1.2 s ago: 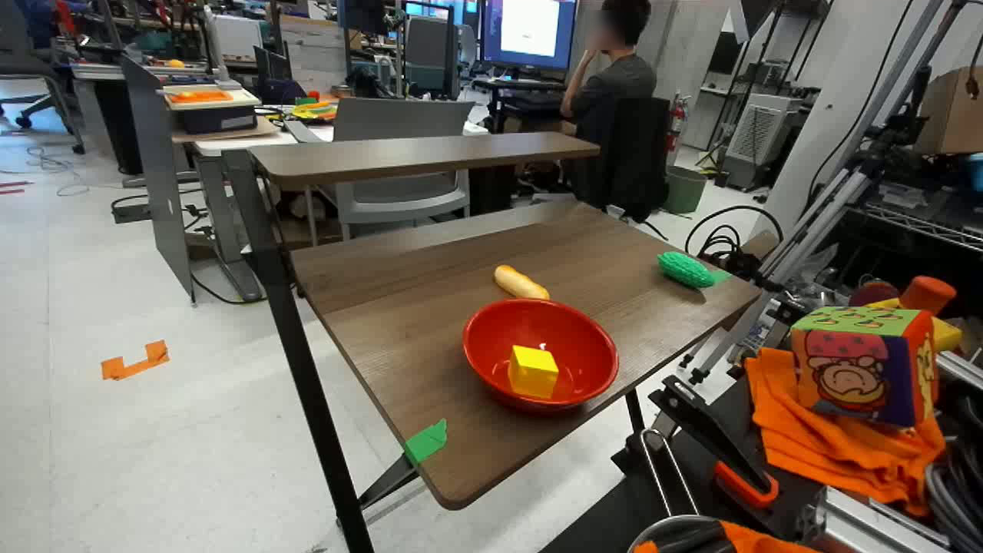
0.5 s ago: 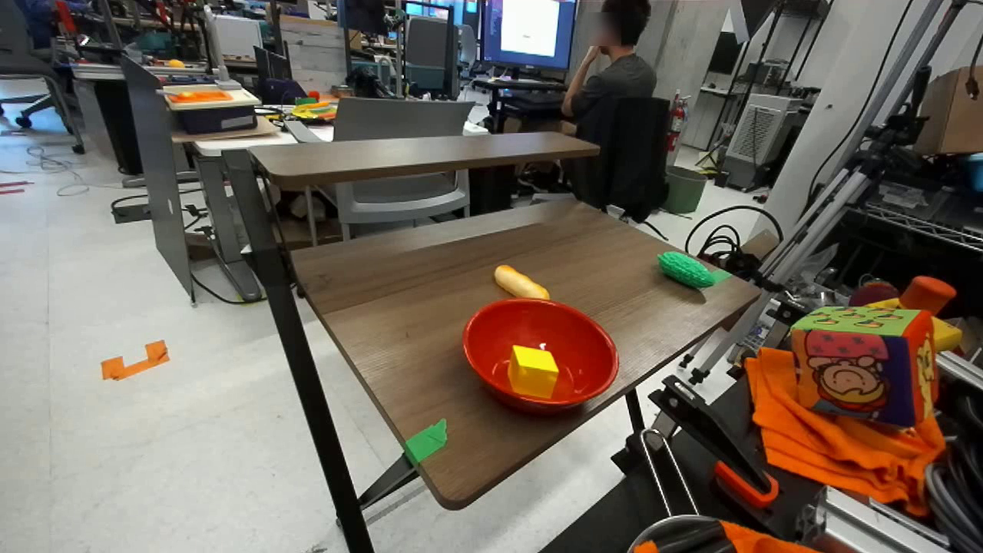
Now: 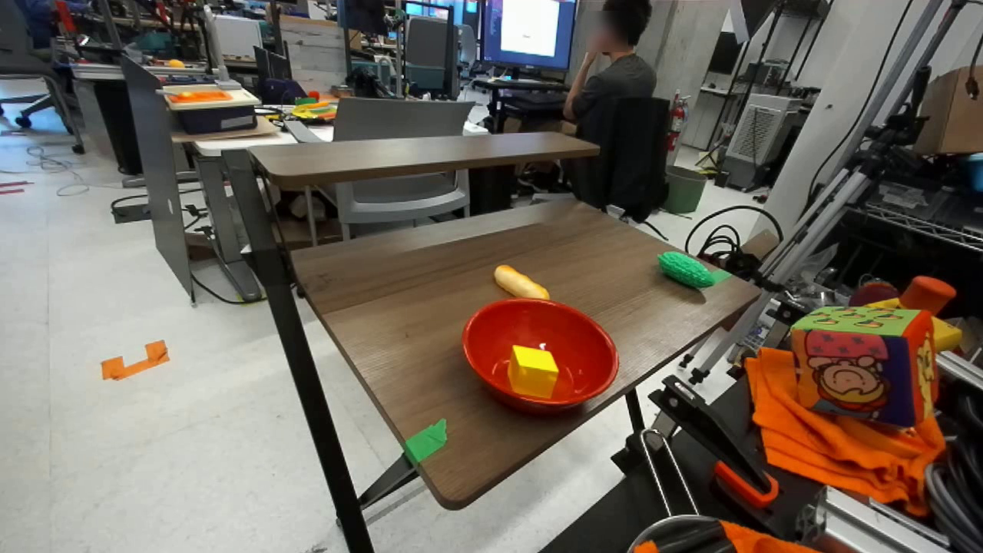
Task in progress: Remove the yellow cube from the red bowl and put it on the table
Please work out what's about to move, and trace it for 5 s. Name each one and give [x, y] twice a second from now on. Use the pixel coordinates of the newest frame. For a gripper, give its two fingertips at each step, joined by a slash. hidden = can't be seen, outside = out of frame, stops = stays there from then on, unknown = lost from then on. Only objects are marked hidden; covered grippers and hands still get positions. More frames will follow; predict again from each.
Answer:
yellow cube: [533, 372] [533, 372] [533, 372] [533, 372] [532, 372] [532, 372] [527, 373] [519, 353] [545, 263] [580, 201] [588, 220]
gripper: outside [940, 99]/[869, 74] [764, 208]/[669, 194] [666, 275]/[575, 266] [605, 322]/[520, 320] [576, 357]/[493, 361] [563, 371]/[493, 376] [536, 359]/[498, 362] [547, 255]/[507, 257] [614, 160]/[585, 164] [638, 187]/[615, 192]

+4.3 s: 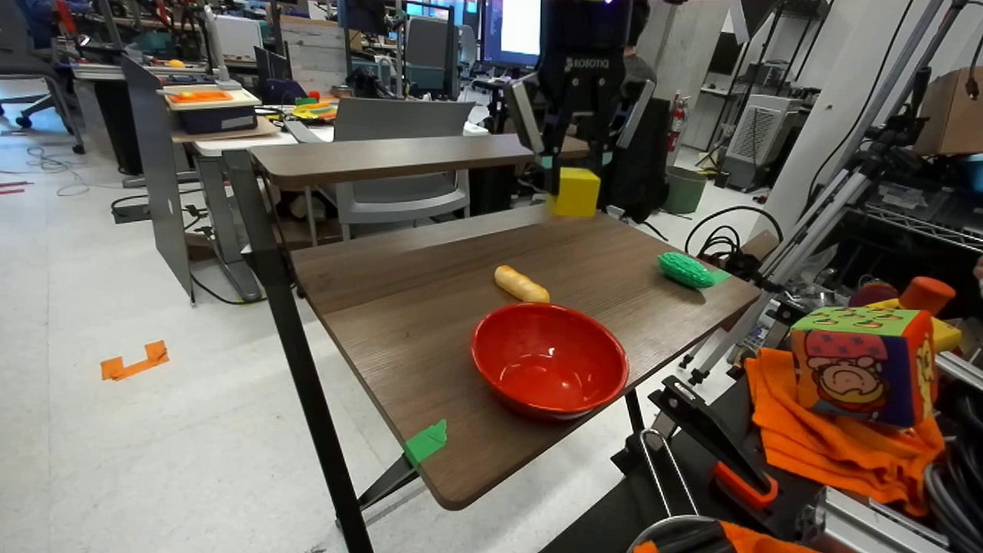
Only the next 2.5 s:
yellow cube: [576, 192] [584, 211] [592, 230] [597, 246] [589, 247] [582, 247]
gripper: [590, 187]/[555, 191] [631, 163]/[606, 168] [635, 220]/[614, 227] [603, 240]/[584, 248] [603, 235]/[575, 248] [608, 177]/[562, 194]

